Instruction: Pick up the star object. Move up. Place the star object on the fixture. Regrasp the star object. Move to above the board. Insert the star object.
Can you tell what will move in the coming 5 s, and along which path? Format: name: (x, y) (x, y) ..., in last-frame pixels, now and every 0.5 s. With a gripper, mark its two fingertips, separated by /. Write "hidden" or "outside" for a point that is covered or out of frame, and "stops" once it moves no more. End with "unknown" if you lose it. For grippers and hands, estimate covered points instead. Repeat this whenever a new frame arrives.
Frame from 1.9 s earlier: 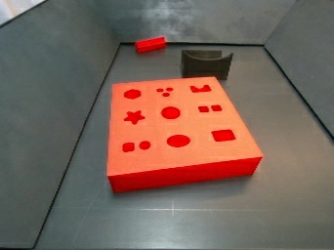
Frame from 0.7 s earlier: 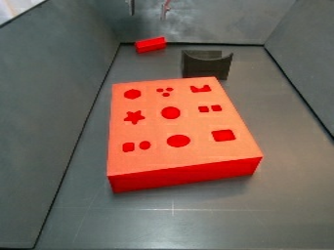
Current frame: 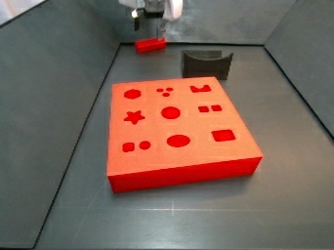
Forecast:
red star peg: (150, 45) (150, 45) (150, 45) (152, 46) (152, 46) (151, 43) (151, 31) (151, 18) (150, 1) hidden hidden
gripper: (160, 39)/(139, 32) (159, 46)/(139, 37) (158, 56)/(139, 48) (153, 54)/(145, 50) (151, 53)/(143, 49) (151, 52)/(142, 49) (151, 40)/(143, 37) (152, 26)/(142, 23) (151, 6)/(141, 4) outside (169, 1)/(154, 0)

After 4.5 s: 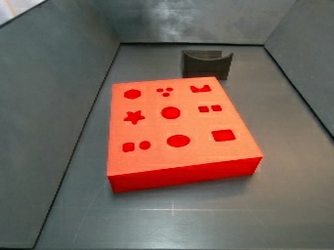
red star peg: hidden hidden hidden (186, 3) (198, 5) (208, 9) (209, 22) (208, 37) (208, 52) stops
gripper: outside (169, 1)/(154, 0) (180, 4)/(165, 4) (196, 6)/(180, 6) (208, 6)/(192, 8) (221, 6)/(204, 8) (220, 15)/(204, 16) (217, 43)/(202, 43) (216, 57)/(202, 57) (226, 54)/(195, 54) (232, 30)/(198, 30)

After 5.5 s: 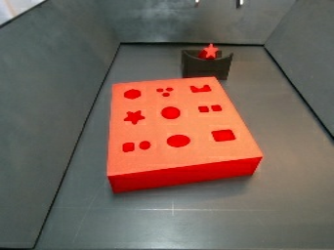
red star peg: (208, 53) (208, 53) (208, 53) (208, 53) (208, 53) (208, 53) (208, 53) (208, 53) (208, 53) (208, 53) (216, 43)
gripper: (239, 7)/(201, 6) (241, 2)/outside (239, 3)/outside (237, 1)/outside outside outside outside (225, 19)/(191, 18) (221, 41)/(190, 41) (220, 56)/(190, 56) (222, 46)/(208, 47)

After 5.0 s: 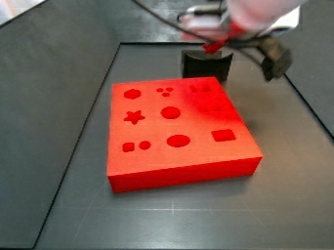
red star peg: (216, 43) (232, 18) (239, 1) hidden hidden hidden hidden (153, 11) (147, 35) (141, 58) (134, 86)
gripper: (222, 46)/(208, 47) (240, 18)/(223, 18) outside outside outside outside outside outside (162, 31)/(137, 26) (156, 57)/(134, 50) (147, 83)/(128, 76)

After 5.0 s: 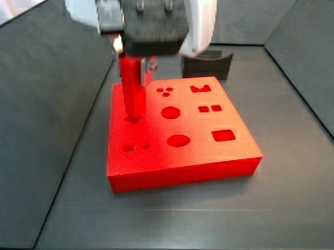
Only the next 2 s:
red star peg: (134, 86) (133, 90) (131, 94) (135, 104) (138, 111)
red board with shaped holes: (178, 133) (178, 133) (178, 133) (181, 137) (182, 140)
gripper: (147, 83)/(128, 76) (146, 91)/(128, 84) (145, 92)/(126, 84) (153, 107)/(135, 99) (149, 114)/(132, 106)

